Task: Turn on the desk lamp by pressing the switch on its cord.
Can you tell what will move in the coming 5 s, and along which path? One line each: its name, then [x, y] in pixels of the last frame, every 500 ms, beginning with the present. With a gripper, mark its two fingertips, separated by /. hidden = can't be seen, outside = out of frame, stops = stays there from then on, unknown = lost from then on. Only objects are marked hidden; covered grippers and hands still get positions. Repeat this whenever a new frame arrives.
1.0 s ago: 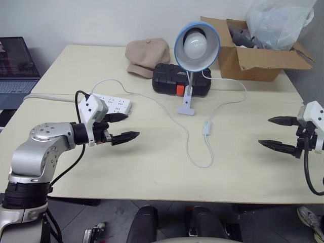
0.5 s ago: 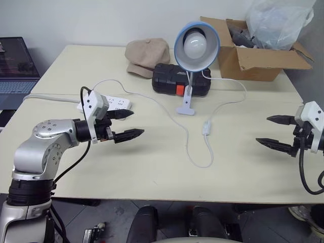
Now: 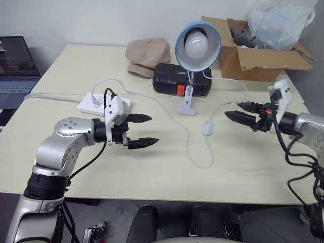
white inline cord switch: [206, 128] [206, 128] [206, 128] [206, 128] [207, 127] [205, 113] [197, 114] [194, 116] [193, 116] [193, 116] [192, 119]
left gripper: [152, 118]/[159, 140] [170, 125]/[174, 148] [172, 125]/[176, 148] [173, 126]/[177, 150] [173, 126]/[178, 150] [178, 119]/[184, 138] [187, 114]/[194, 125] [190, 113]/[198, 119] [190, 116]/[197, 120] [192, 121]/[198, 124] [190, 121]/[196, 126]
right gripper: [237, 104]/[225, 113] [206, 123]/[202, 121] [206, 121]/[198, 118] [204, 122]/[199, 120] [204, 122]/[201, 120] [202, 105]/[201, 103] [194, 104]/[192, 102] [190, 105]/[188, 103] [189, 106]/[187, 103] [189, 105]/[187, 102] [188, 108]/[186, 105]

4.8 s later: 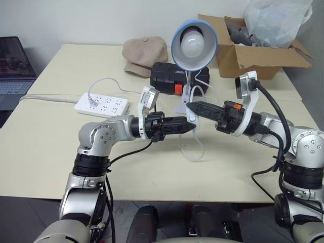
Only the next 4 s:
left gripper: [190, 121]/[196, 126] [190, 121]/[196, 127] [193, 121]/[200, 125] [190, 127]/[195, 133] [188, 133]/[190, 141] [185, 138]/[186, 150] [178, 129]/[182, 144] [171, 119]/[179, 138] [165, 104]/[176, 126]
right gripper: [188, 107]/[186, 104] [188, 109]/[186, 106] [188, 110]/[185, 107] [188, 108]/[186, 105] [189, 105]/[187, 103] [190, 102]/[188, 100] [198, 103]/[192, 102] [207, 103]/[196, 105] [214, 103]/[200, 109]

